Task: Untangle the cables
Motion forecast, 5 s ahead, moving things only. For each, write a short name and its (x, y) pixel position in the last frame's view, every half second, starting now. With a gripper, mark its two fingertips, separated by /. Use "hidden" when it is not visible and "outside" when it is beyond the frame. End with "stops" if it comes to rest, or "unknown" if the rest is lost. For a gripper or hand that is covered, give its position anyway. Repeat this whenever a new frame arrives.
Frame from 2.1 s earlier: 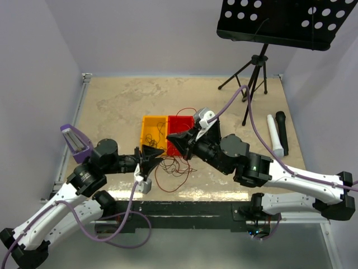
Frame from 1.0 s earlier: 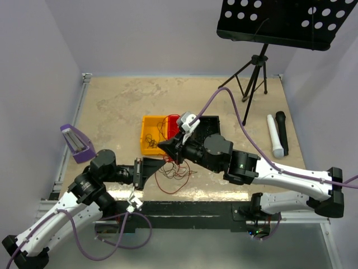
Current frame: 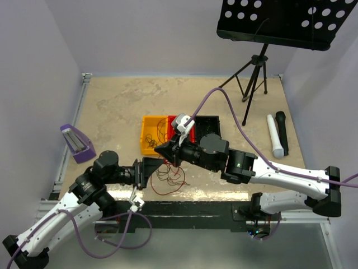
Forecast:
thin red cable: (169, 149) (169, 150) (171, 148) (181, 126) (193, 92) (215, 77) (182, 97) (185, 103) (179, 113) (179, 124) (180, 130)
knotted red cable: (168, 177) (169, 177) (171, 182) (173, 184) (173, 184) (172, 187) (174, 183) stops
thin dark brown cable: (169, 175) (170, 176) (171, 181) (174, 186) (171, 187) (171, 189) (174, 182) stops
robot's left gripper: (164, 161)/(161, 164) (164, 158)/(161, 161) (165, 162)/(165, 162) (160, 171)/(160, 171) (157, 175)/(157, 175) (156, 176)/(156, 176) (162, 162)/(162, 162) stops
robot's right gripper: (155, 148)/(155, 148) (157, 151)/(157, 151) (158, 142)/(158, 142) (169, 121)/(169, 121) (183, 86)/(183, 86) (205, 45)/(205, 45) (169, 83)/(169, 83) (172, 85)/(172, 85) (169, 88)/(169, 88) (173, 110)/(173, 110) (175, 120)/(175, 120)

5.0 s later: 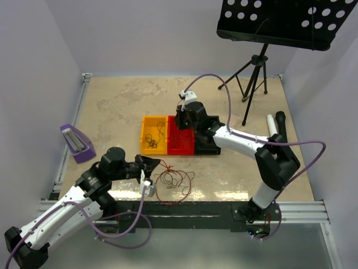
knotted red cable: (173, 182) (173, 182) (173, 182) (173, 182) (174, 182) (175, 177) (175, 178) (176, 173) (176, 167) (177, 161) (178, 160)
thin dark brown cable: (174, 180) (174, 180) (174, 180) (174, 180) (174, 179) (177, 174) (177, 174) (177, 171) (178, 167) (177, 165) (176, 165)
robot's left gripper: (160, 161)/(160, 162) (160, 161)/(160, 162) (160, 161)/(160, 162) (160, 161)/(160, 162) (161, 161)/(161, 161) (164, 152)/(164, 152) (164, 152)/(164, 152) (165, 151)/(165, 152) (167, 148)/(169, 163) (171, 160)/(171, 162) (171, 155)/(172, 166)
robot's right gripper: (175, 119)/(175, 119) (177, 132)/(177, 132) (174, 130)/(180, 129) (175, 117)/(182, 116) (180, 123)/(188, 121) (171, 140)/(178, 130) (168, 159)/(174, 147) (166, 152)/(166, 151) (168, 141)/(168, 141) (165, 138)/(165, 138) (166, 138)/(166, 138)

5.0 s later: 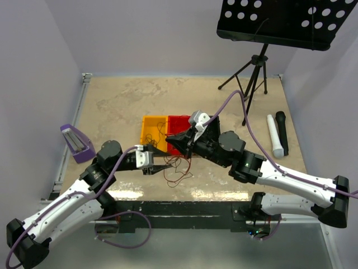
knotted red cable: (178, 160) (177, 160) (179, 154) (196, 143) (217, 136) (245, 131) (275, 127) (282, 130) (289, 137) (343, 161) (298, 137)
thin dark brown cable: (176, 165) (174, 164) (171, 161) (170, 161) (165, 147) (153, 134) (145, 142) (144, 151) (146, 161) (140, 160) (144, 124)
robot's left gripper: (171, 155)/(172, 165) (173, 153)/(173, 167) (172, 153)/(172, 153) (165, 163)/(165, 163) (162, 146)/(162, 147) (147, 126)/(147, 126) (137, 144)/(137, 144) (133, 159)/(133, 159) (128, 166)/(129, 166) (129, 163)/(129, 163) (143, 126)/(143, 126)
robot's right gripper: (166, 138)/(166, 138) (166, 139)/(166, 139) (168, 135)/(168, 135) (197, 106)/(197, 106) (218, 97)/(218, 97) (262, 89)/(262, 89) (331, 74)/(331, 74) outside outside outside outside

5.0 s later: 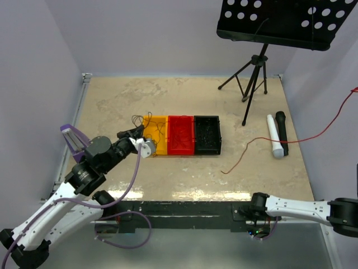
knotted red cable: (296, 137) (311, 136) (309, 137) (302, 140) (298, 139) (300, 138) (306, 139) (298, 141) (308, 139) (302, 139) (306, 133)
thin dark brown cable: (144, 124) (151, 118) (160, 131) (160, 129) (158, 117) (157, 108) (156, 101) (157, 104) (157, 109) (152, 112) (153, 120)
robot's left gripper: (143, 126)/(143, 126) (154, 116)/(154, 116) (165, 142)/(165, 142) (149, 122)/(149, 122) (153, 116)/(153, 116) (158, 122)/(158, 122) (156, 103)/(156, 103) (156, 103)/(156, 103) (156, 109)/(156, 109) (149, 107)/(149, 108) (152, 119)/(152, 120)
robot's right gripper: outside outside (357, 71)/(357, 71) (352, 73)/(352, 73) (348, 73)/(348, 73) (346, 74)/(346, 74) (351, 76)/(351, 76) (350, 77)/(350, 77) (349, 78)/(349, 78) (345, 79)/(345, 79) (340, 79)/(340, 79)

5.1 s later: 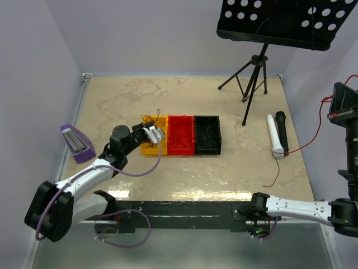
knotted red cable: (308, 132) (295, 133) (293, 133) (283, 131) (235, 115) (194, 99) (194, 85) (204, 85) (192, 80) (187, 88) (184, 100)
thin dark brown cable: (153, 123) (157, 131) (156, 133) stops
robot's left gripper: (153, 121)/(153, 121) (160, 124)/(160, 124) (160, 130)/(160, 130) (160, 132)/(162, 135) (152, 104)/(165, 118) (137, 71)/(154, 82) (118, 82)/(136, 93) (118, 85)/(137, 95) stops
robot's right gripper: (338, 80)/(338, 80) (323, 82)/(323, 82) (320, 83)/(320, 83) (319, 83)/(319, 83) (275, 65)/(275, 65) (191, 42)/(191, 42) (197, 25)/(197, 25) (200, 18)/(200, 18) (199, 16)/(199, 16) (187, 26)/(187, 26) (183, 50)/(183, 50)

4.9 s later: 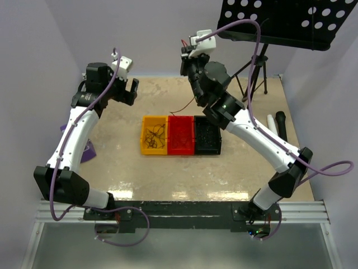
knotted red cable: (184, 98) (187, 113) (187, 127) (178, 131) (172, 137) (172, 144) stops
robot's right gripper: (184, 47)/(184, 47) (184, 81)/(184, 81) (196, 90)/(196, 90) (178, 105)/(178, 105) (174, 111)/(174, 111) (176, 122)/(176, 122) (176, 124)/(180, 123) (174, 114)/(180, 112) (174, 115)/(175, 114) (178, 120)/(183, 119) (165, 146)/(173, 140)

